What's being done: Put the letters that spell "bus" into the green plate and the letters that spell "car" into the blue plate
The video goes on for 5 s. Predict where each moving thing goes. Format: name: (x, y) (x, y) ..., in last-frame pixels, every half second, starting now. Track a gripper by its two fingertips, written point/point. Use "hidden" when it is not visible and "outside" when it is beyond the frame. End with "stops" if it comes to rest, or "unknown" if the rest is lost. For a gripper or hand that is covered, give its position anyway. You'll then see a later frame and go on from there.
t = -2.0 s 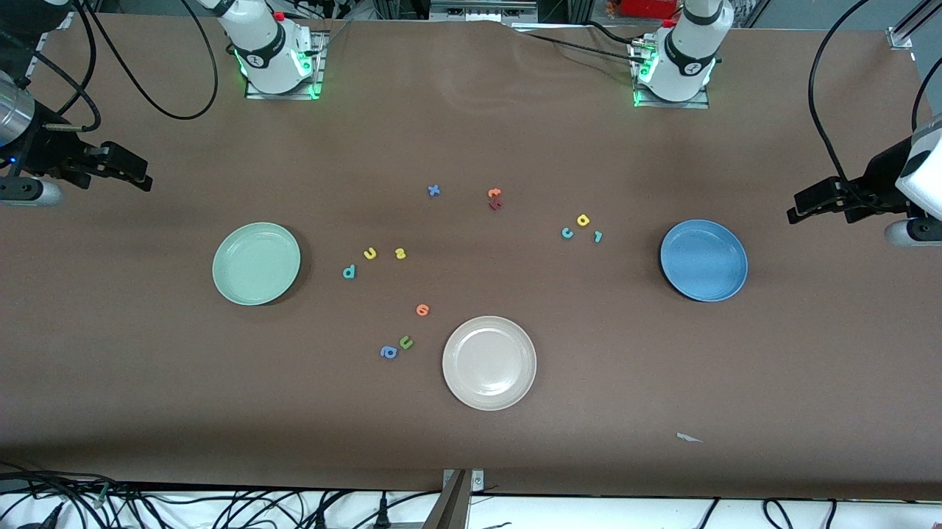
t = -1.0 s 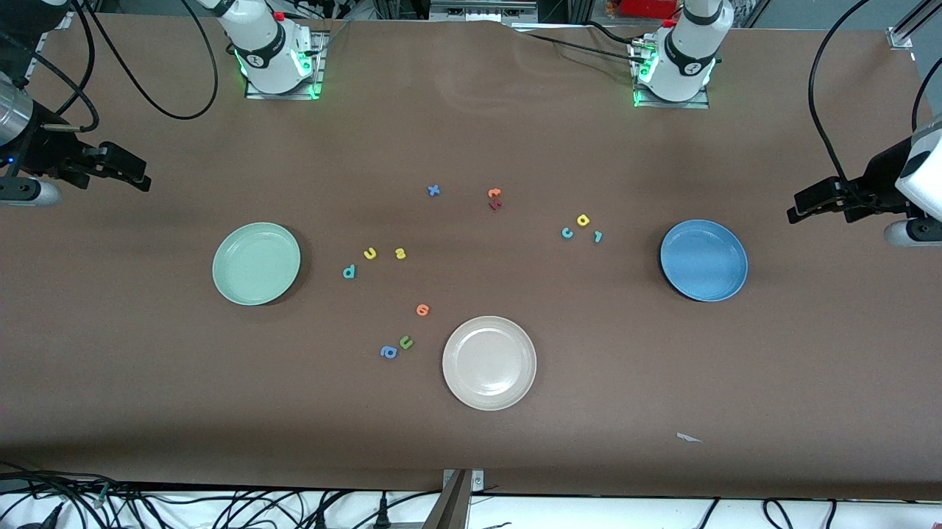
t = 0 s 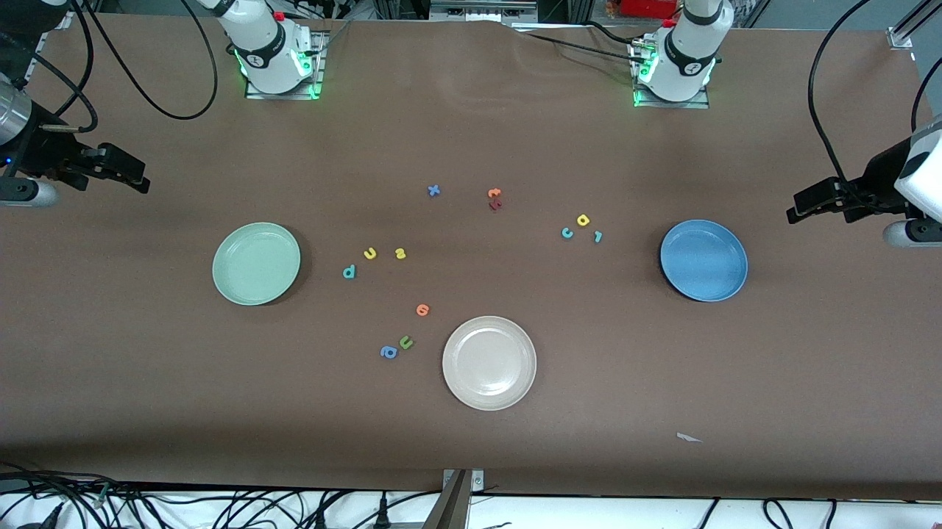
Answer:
robot's left gripper: (790, 217)/(842, 217) (789, 217)/(842, 217) (789, 218)/(841, 217) (788, 219)/(840, 218) (787, 219)/(839, 219) (787, 219)/(839, 219) (786, 220)/(838, 219) (786, 220)/(838, 219) (782, 223)/(833, 222) (745, 235)/(793, 235) (682, 240)/(727, 237)
robot's right gripper: (88, 185)/(144, 188) (89, 186)/(145, 188) (90, 186)/(146, 188) (90, 186)/(146, 188) (90, 186)/(146, 188) (90, 186)/(146, 188) (90, 186)/(146, 188) (90, 186)/(146, 188) (100, 177)/(155, 179) (197, 212)/(248, 212) (278, 238)/(321, 243)

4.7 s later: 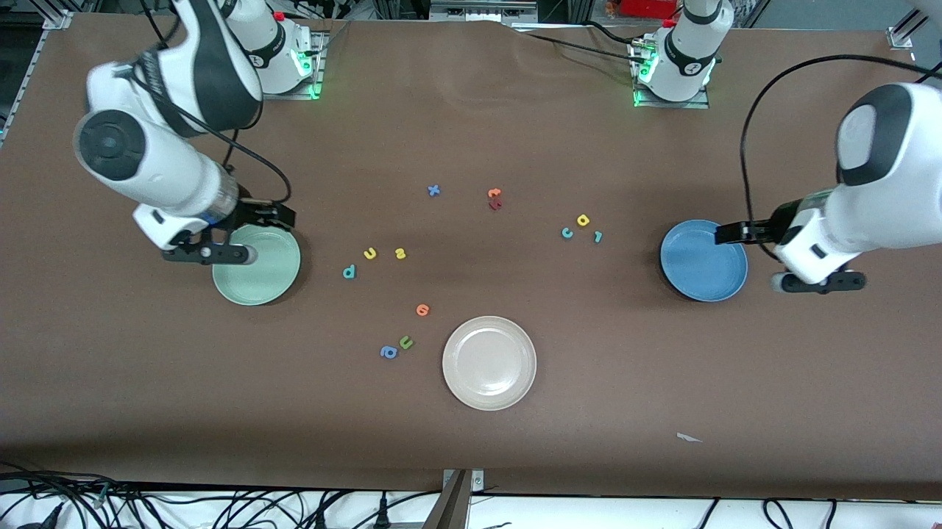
teal letter b: (349, 272) (349, 272) (349, 272) (349, 272) (343, 274) (335, 276) (266, 270) (256, 266) hidden (256, 266) (256, 266)
robot's left gripper: (718, 238)/(765, 237) (663, 245)/(706, 240) (615, 246)/(652, 238) (597, 242)/(630, 235) (593, 238)/(614, 233) (589, 238)/(609, 231) (590, 239)/(606, 233) (591, 239)/(603, 234) (594, 238)/(600, 236) (604, 244)/(610, 242) (674, 250)/(681, 249)
robot's right gripper: (236, 224)/(284, 226) (292, 245)/(333, 251) (319, 261)/(355, 271) (334, 264)/(365, 273) (344, 269)/(354, 272) (334, 273)/(344, 276) (255, 269)/(266, 270) (245, 261)/(264, 262) (258, 266)/(296, 269) (322, 255)/(360, 260) (346, 258)/(374, 262)

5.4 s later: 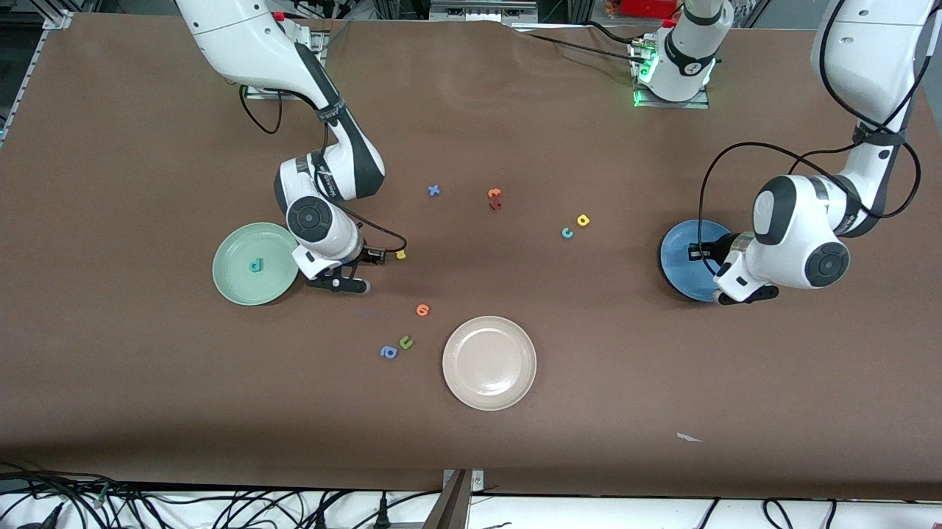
robot's left gripper: (691, 247)/(697, 247) (681, 249)/(700, 247) (636, 247)/(673, 239) (593, 236)/(625, 226) (578, 221)/(606, 212) (568, 219)/(593, 210) (569, 219)/(591, 212) (573, 219)/(585, 215) (574, 218)/(584, 215) (610, 226)/(620, 223) (696, 233)/(708, 231)
robot's right gripper: (349, 258)/(374, 261) (350, 255)/(375, 258) (356, 253)/(379, 256) (364, 253)/(376, 254) (307, 249)/(320, 249) (263, 244)/(277, 243) (257, 250)/(297, 246) (332, 250)/(367, 246) (387, 247)/(411, 245) (386, 253)/(406, 251) (395, 253)/(403, 252)

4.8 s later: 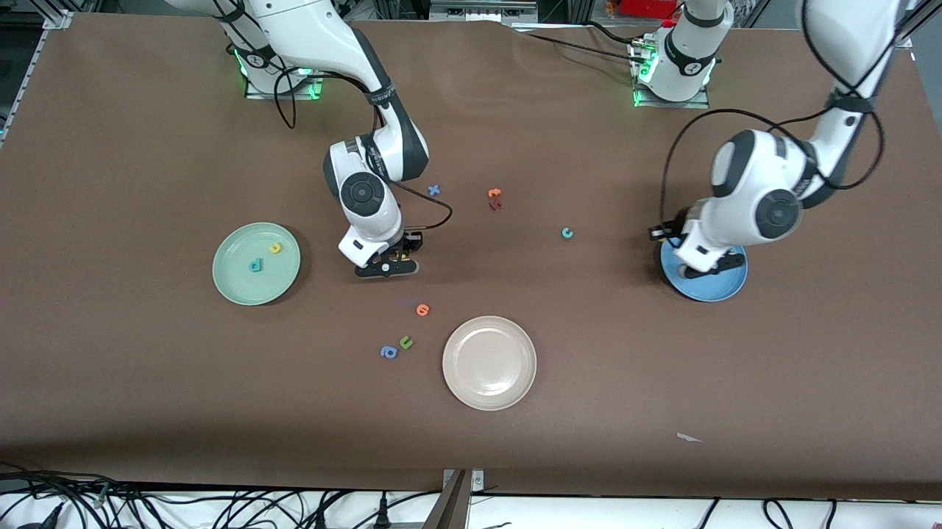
robot's left gripper: (655, 231)/(666, 229) (709, 234)/(720, 233) (700, 243)/(720, 241) (642, 242)/(678, 232) (575, 239)/(607, 224) (558, 240)/(586, 224) (555, 243)/(582, 224) (550, 236)/(572, 221) stops
robot's right gripper: (386, 254)/(405, 252) (389, 256)/(397, 255) (296, 253)/(305, 251) (232, 245)/(239, 242) (225, 251)/(250, 241) (215, 262)/(251, 247) (232, 258)/(273, 247) (165, 244)/(214, 242) (72, 180)/(127, 179) (78, 181)/(134, 180) (75, 187)/(131, 187)

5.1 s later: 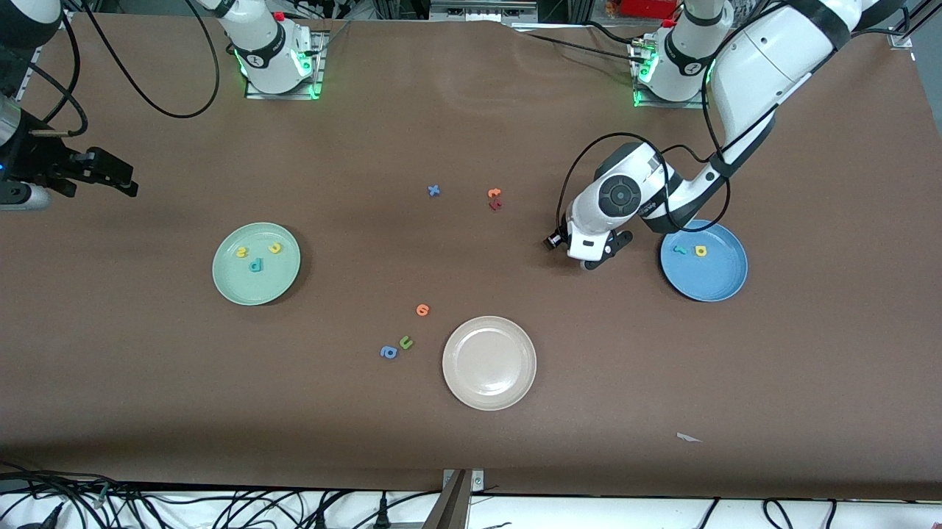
robot's left gripper: (553, 239)/(569, 227) (557, 237)/(566, 230) (558, 239)/(567, 232) (572, 248)/(581, 241) (637, 248)/(647, 243) (709, 257)/(721, 252) (712, 258)/(726, 254) (721, 271)/(755, 259) (756, 270)/(800, 253) (777, 260)/(828, 247) (803, 245)/(856, 236)

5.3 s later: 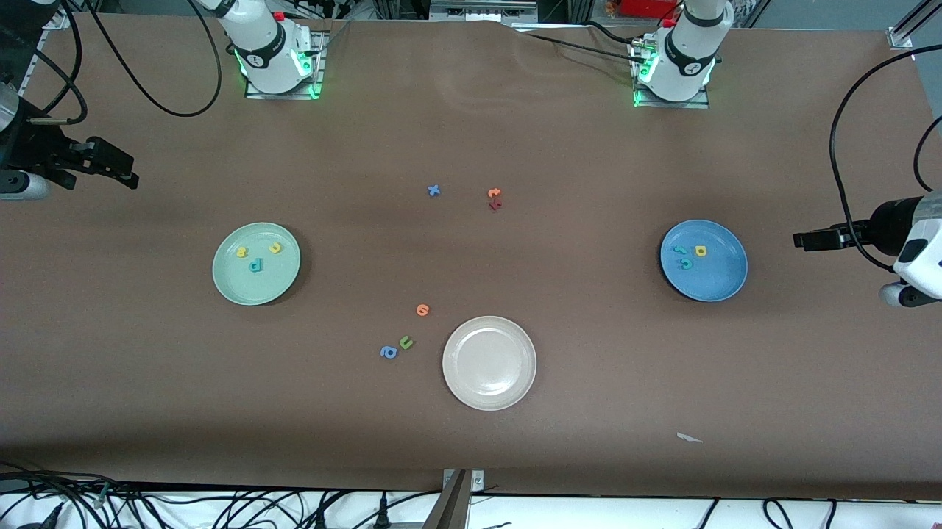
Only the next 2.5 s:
robot's left gripper: (796, 239)/(844, 229) (783, 248)/(829, 237) (782, 239)/(823, 228) (782, 236)/(839, 229) (793, 237)/(849, 229) (791, 238)/(848, 230)

